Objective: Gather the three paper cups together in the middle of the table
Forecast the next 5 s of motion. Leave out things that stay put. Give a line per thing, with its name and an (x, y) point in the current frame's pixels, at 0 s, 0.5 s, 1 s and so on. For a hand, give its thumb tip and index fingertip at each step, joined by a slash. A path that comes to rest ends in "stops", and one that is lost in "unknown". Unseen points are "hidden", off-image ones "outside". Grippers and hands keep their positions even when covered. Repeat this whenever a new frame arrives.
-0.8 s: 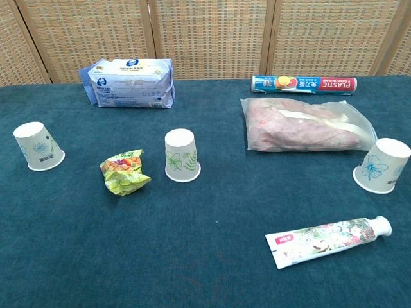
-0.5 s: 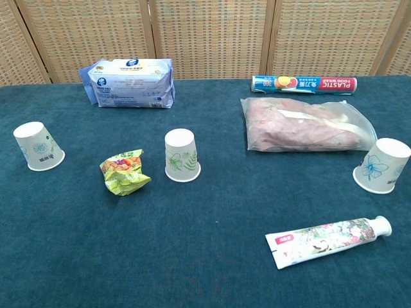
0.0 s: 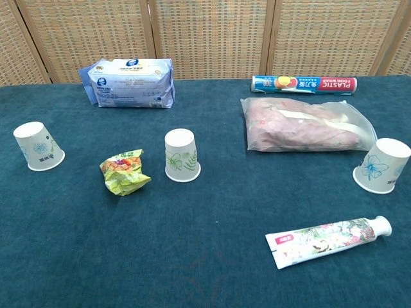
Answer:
paper cup with small blue flowers: (39, 146) (39, 146) (39, 146) (42, 138) (84, 99) (170, 72) (217, 112) (223, 148) (218, 151) (215, 153) (215, 153)
left robot hand: outside (25, 142)/(48, 108) (29, 143)/(45, 116) (34, 135)/(45, 114) (73, 95)/(86, 71) (159, 66)/(175, 39) (212, 107)/(226, 84) (221, 144)/(234, 124) (216, 144)/(241, 105) (189, 118)/(216, 64) (92, 82)/(109, 16)

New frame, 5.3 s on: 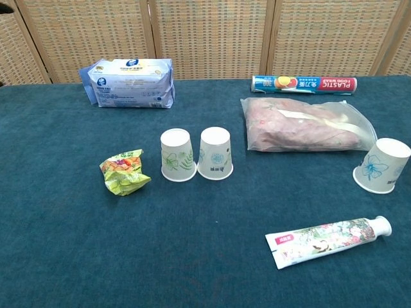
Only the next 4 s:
paper cup with large blue flower: (382, 166) (382, 166) (384, 166) (345, 128) (270, 99) (224, 105) (204, 117) (198, 119) (198, 119)
right robot hand: outside (410, 169)/(382, 120) (404, 175)/(377, 139) (361, 131)/(342, 101) (284, 99)/(266, 69) (234, 105)/(217, 75) (211, 117)/(194, 88) (209, 115)/(187, 82) (216, 101)/(180, 50)

